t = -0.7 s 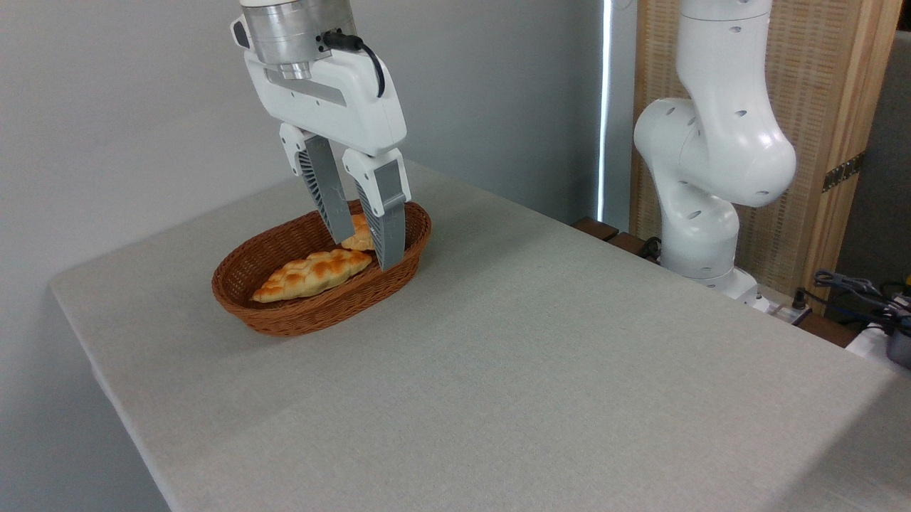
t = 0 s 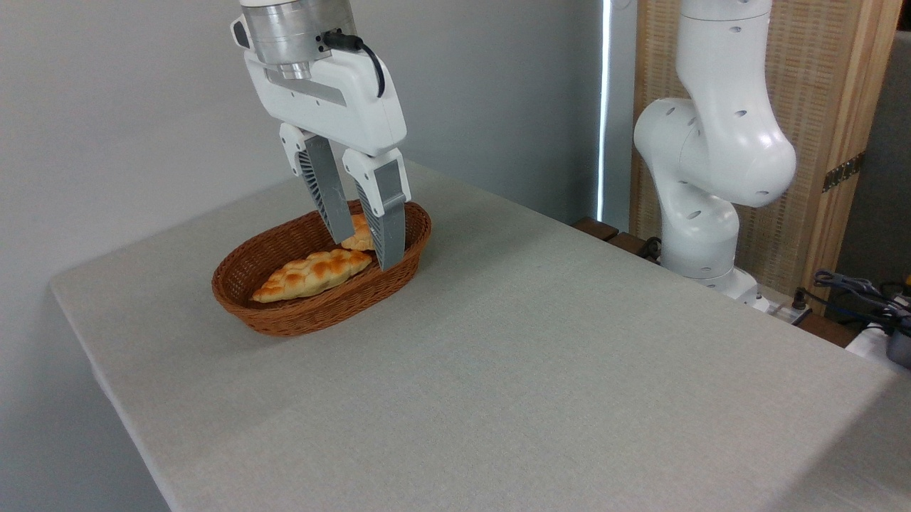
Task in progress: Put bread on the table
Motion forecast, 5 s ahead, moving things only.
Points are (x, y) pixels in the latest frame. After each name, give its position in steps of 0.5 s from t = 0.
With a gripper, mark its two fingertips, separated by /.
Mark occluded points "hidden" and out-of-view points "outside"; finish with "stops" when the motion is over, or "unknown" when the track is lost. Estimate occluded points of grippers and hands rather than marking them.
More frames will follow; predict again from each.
white gripper with grey fingers: (343, 242)/(387, 269) (338, 228)/(382, 257) (333, 213)/(377, 246) (344, 188)/(370, 222) (352, 190)/(370, 224) (358, 201)/(371, 235) (363, 210)/(372, 244) (365, 218)/(372, 248) (367, 223)/(374, 249) (366, 219)/(373, 243) (366, 216)/(372, 236)

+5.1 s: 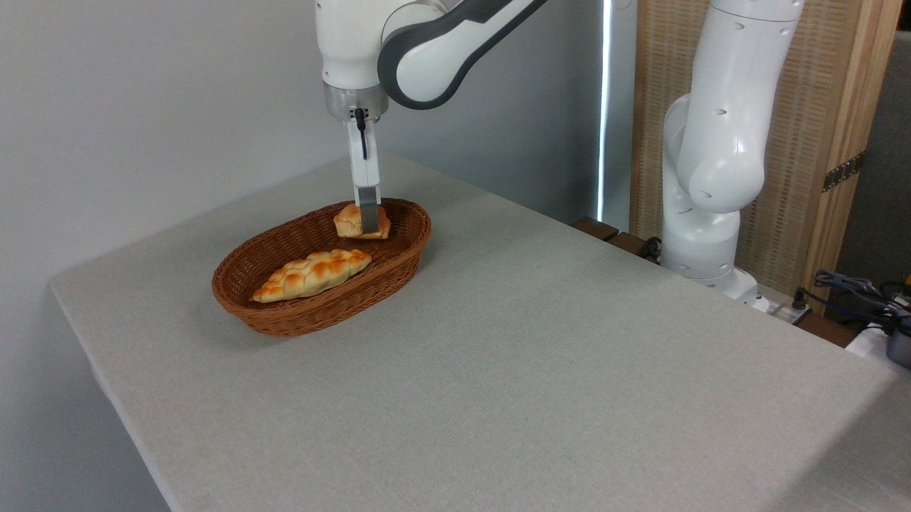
round knotted bread roll: (362, 220) (349, 213) (341, 214) (350, 252) (364, 292) (384, 332) (396, 355) (399, 381) stops
white gripper with grey fingers: (364, 213)/(370, 233) (352, 204)/(358, 225) (344, 204)/(351, 225) (353, 240)/(363, 263) (367, 279)/(378, 303) (386, 316)/(398, 342) (396, 332)/(410, 362) (379, 312)/(400, 360) (355, 274)/(396, 311) (336, 260)/(387, 289) (320, 260)/(371, 289)

